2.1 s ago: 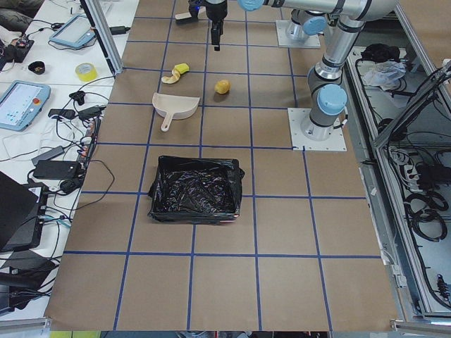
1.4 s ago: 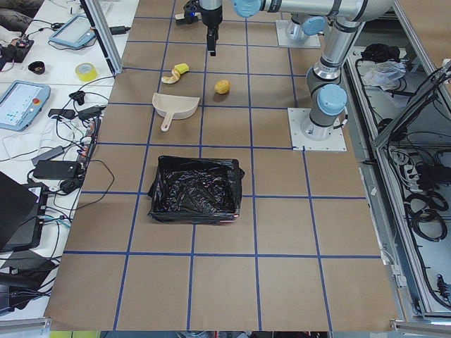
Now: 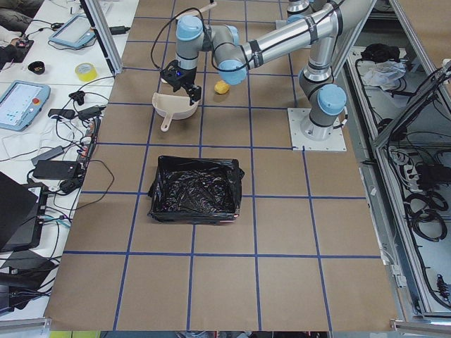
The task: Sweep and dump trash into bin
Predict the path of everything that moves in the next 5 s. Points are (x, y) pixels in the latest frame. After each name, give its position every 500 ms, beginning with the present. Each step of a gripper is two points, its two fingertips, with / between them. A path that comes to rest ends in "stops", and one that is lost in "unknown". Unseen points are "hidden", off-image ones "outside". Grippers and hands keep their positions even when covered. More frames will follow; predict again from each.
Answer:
beige dustpan: (175, 108) (175, 108) (175, 108) (175, 108) (175, 107) (172, 103) (170, 99) (170, 97) (169, 98) (168, 99) (169, 102)
beige hand brush with black bristles: (193, 15) (192, 15) (191, 15) (192, 16) (193, 17) (192, 18) (191, 19) (195, 31) (198, 43) (198, 58) (196, 63)
robot's left gripper: (191, 104)/(176, 92) (181, 113)/(162, 106) (179, 117)/(160, 113) (176, 123)/(158, 120) (174, 124)/(156, 121) (167, 123)/(160, 122) (163, 113)/(156, 111) (162, 109)/(156, 107) (163, 114)/(156, 112) (163, 115)/(156, 113) (160, 117)/(153, 115)
robot's right gripper: (211, 5)/outside (214, 9)/(206, 4) (213, 12)/(206, 6) (211, 12)/(207, 9) (211, 11)/(208, 9) (210, 8)/(208, 5) (211, 18)/(210, 15) (216, 32)/(216, 28) (219, 47)/(220, 44) (217, 61)/(219, 58) (214, 68)/(216, 65)

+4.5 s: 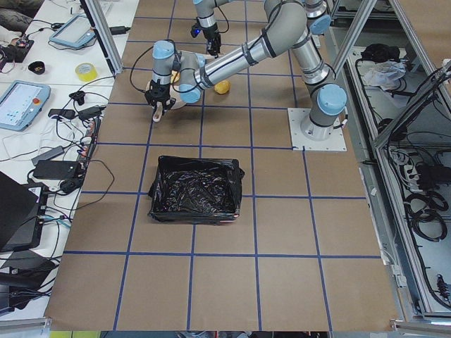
beige dustpan: (168, 99) (169, 102) (171, 101) (172, 101) (172, 101) (172, 101) (172, 100) (173, 100) (178, 104) (184, 107) (196, 110)
beige hand brush with black bristles: (198, 58) (196, 63) hidden hidden hidden hidden hidden hidden hidden (227, 51) (234, 57)
yellow sponge piece: hidden (179, 70) (179, 70) (178, 74) (176, 82) (174, 91) (174, 89) (175, 88) (181, 91) (186, 94) hidden
robot's left gripper: (163, 115)/(156, 113) (160, 117)/(153, 115) (162, 116)/(156, 115) (162, 116)/(156, 114) (162, 116)/(156, 114) (162, 116)/(156, 114) (161, 115)/(155, 113) (161, 114)/(155, 112) (163, 113)/(157, 111) (169, 124)/(163, 123) (193, 129)/(187, 128)
robot's right gripper: (217, 61)/(219, 58) (214, 68)/(216, 65) (213, 70)/(215, 67) (210, 74)/(211, 71) (208, 84)/(209, 81) (206, 87)/(206, 85) (210, 74)/(210, 71) (213, 64)/(214, 60) (228, 53)/(229, 50) (242, 51)/(243, 48) (261, 56)/(261, 52)

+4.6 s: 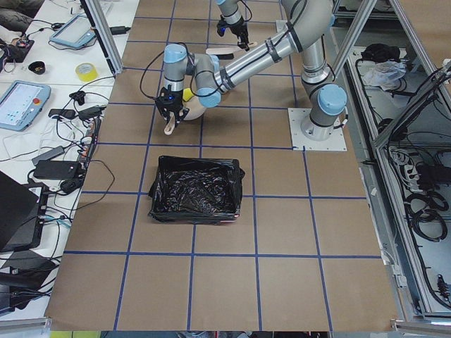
beige dustpan: (185, 108) (200, 111) (215, 113) (213, 111) (212, 110) (210, 109) (206, 106) (201, 103) (198, 110) (196, 130) (194, 150)
beige hand brush with black bristles: (227, 51) (237, 59) (247, 66) hidden hidden hidden hidden hidden (199, 33) (197, 23) (195, 14)
yellow sponge piece: (187, 94) hidden hidden hidden hidden hidden hidden hidden hidden hidden (204, 165)
orange-yellow potato-like lump: hidden hidden (222, 87) (222, 94) (221, 102) (221, 107) (218, 103) (215, 99) (212, 105) (211, 125) (210, 145)
robot's left gripper: (175, 127)/(169, 125) (199, 129)/(192, 128) (210, 129)/(204, 128) (211, 129)/(204, 127) (209, 128)/(202, 126) (208, 127)/(202, 125) (207, 126)/(200, 125) (203, 123)/(196, 121) (192, 121)/(184, 120) (184, 135)/(176, 134) (186, 179)/(177, 177)
robot's right gripper: (248, 52)/(248, 48) (264, 58)/(265, 55) (267, 69)/(268, 65) (261, 80)/(262, 77) (252, 93)/(253, 90) (246, 99)/(246, 96) (244, 89)/(245, 85) (231, 62)/(232, 59) (218, 29)/(218, 26) (213, 6)/(213, 4) (213, 7)/(213, 5)

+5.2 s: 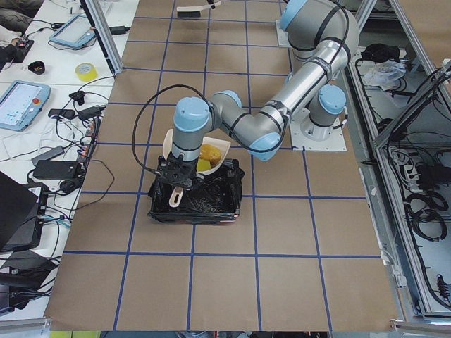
beige dustpan: (193, 158) (185, 166) (177, 174) (172, 176) (168, 171) (165, 165) (164, 162) (164, 154) (166, 123) (168, 100) (169, 98)
yellow sponge piece: (204, 165) (193, 175) (182, 186) (180, 191) (189, 191) (198, 191) (198, 205) stops
curved pale bread piece: hidden hidden hidden hidden hidden (221, 190) (215, 193) (206, 192) stops
orange-yellow potato-like lump: (210, 154) (202, 167) (194, 180) (190, 187) hidden hidden hidden (218, 177) stops
robot's left gripper: (184, 193)/(175, 190) (169, 215)/(161, 209) (149, 207)/(142, 200) (134, 195)/(129, 186) (126, 180)/(123, 170) (127, 171)/(126, 162) (127, 171)/(127, 161) (125, 164)/(123, 153) (124, 130)/(119, 121) (144, 113)/(137, 108) (158, 120)/(151, 117)
robot's right gripper: (213, 10)/(213, 8) (214, 13)/(213, 11) (213, 14)/(213, 11) (210, 15)/(210, 7) outside outside outside outside outside stops

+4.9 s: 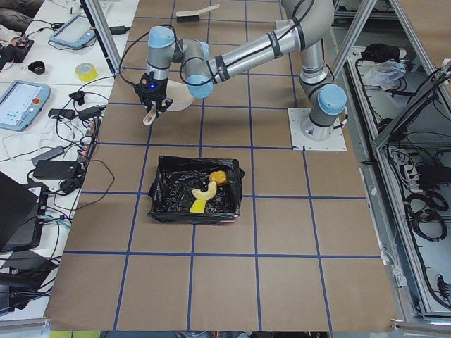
beige dustpan: (169, 97) (168, 101) (167, 105) (168, 107) (171, 106) stops
robot's left gripper: (157, 118)/(149, 115) (161, 127)/(154, 125) (162, 126)/(155, 125) (164, 126)/(157, 125) (168, 125)/(161, 124) (168, 124)/(161, 123) (169, 122)/(160, 121) (169, 108)/(159, 105) (164, 93)/(156, 85) (176, 86)/(172, 72) (194, 79)/(189, 65)

